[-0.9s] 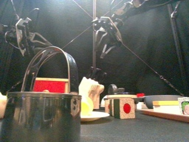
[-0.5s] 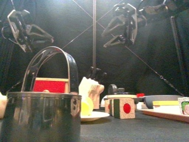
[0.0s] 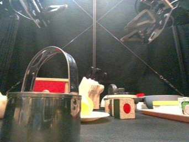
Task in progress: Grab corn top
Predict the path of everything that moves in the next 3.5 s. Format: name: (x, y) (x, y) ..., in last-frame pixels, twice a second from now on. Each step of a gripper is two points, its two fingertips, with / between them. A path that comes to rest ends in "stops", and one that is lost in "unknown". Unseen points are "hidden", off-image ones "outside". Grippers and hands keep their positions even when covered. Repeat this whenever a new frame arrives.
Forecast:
left gripper: (67, 5)/(66, 7) (89, 4)/(86, 20) (94, 47)/(84, 52) (98, 71)/(80, 75) (95, 84)/(72, 88) (98, 95)/(70, 98) (98, 103)/(70, 104) (94, 106)/(73, 106)
right gripper: (125, 29)/(121, 40) (147, 23)/(139, 36) (144, 47)/(146, 49) (146, 51)/(148, 53) (149, 55)/(151, 57) stops

